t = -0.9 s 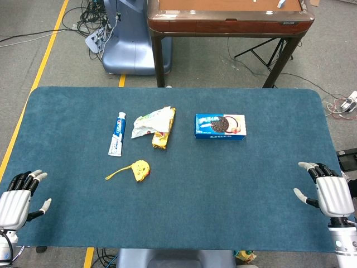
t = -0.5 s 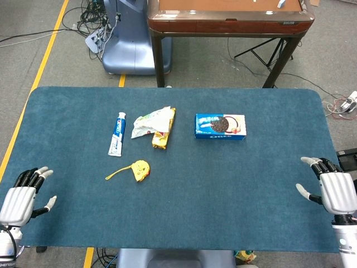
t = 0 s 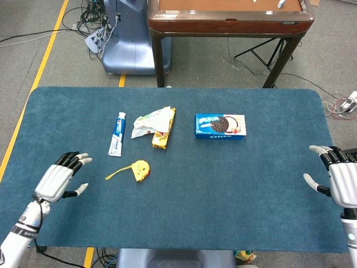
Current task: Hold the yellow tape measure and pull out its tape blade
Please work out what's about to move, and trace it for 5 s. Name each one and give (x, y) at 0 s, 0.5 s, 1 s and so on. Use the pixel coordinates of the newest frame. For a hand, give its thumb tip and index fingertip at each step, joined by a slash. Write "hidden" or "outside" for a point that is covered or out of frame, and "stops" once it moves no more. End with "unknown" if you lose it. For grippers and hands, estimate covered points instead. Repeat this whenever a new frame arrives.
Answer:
yellow tape measure: (140, 170) (140, 170) (140, 171) (140, 171) (132, 176) (130, 178) (130, 178) (130, 178) (130, 178) (130, 178) (132, 175)
left robot hand: (87, 184)/(91, 160) (126, 183)/(136, 161) (145, 183)/(154, 163) (145, 182)/(150, 163) (133, 185)/(137, 166) (122, 185)/(131, 164) (123, 187)/(131, 163) (124, 188)/(132, 163) (126, 188)/(132, 165) (128, 187)/(132, 166) (131, 185)/(133, 165)
right robot hand: (305, 175)/(310, 147) (306, 178)/(312, 150) (311, 179)/(317, 152) (312, 180)/(319, 152) (307, 179)/(313, 152) (305, 181)/(310, 154) (306, 182)/(312, 155) (307, 183)/(312, 156) (309, 184)/(315, 157) (311, 184)/(317, 157) (303, 183)/(308, 156)

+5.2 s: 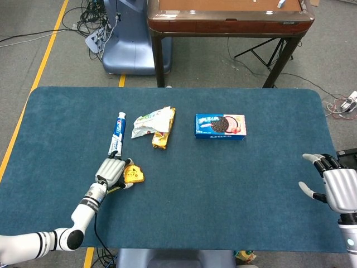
yellow tape measure: (133, 174) (142, 164) (148, 160) (151, 159) (153, 160) (154, 160) (153, 160) (151, 160) (150, 160) (149, 160) (146, 162)
left robot hand: (133, 184)/(133, 164) (141, 174)/(140, 153) (148, 170)/(147, 149) (152, 169)/(149, 148) (154, 169)/(151, 148) (156, 170)/(152, 149) (155, 170)/(151, 149) (152, 170)/(149, 150) (151, 170)/(147, 150) (151, 170)/(147, 150) (147, 172)/(144, 151)
right robot hand: (300, 183)/(303, 155) (258, 177)/(257, 148) (204, 176)/(199, 140) (176, 169)/(171, 132) (169, 165)/(164, 128) (163, 164)/(159, 128) (163, 161)/(159, 127) (164, 157)/(162, 127) (166, 152)/(166, 140) (169, 150)/(168, 144) (179, 144)/(176, 142)

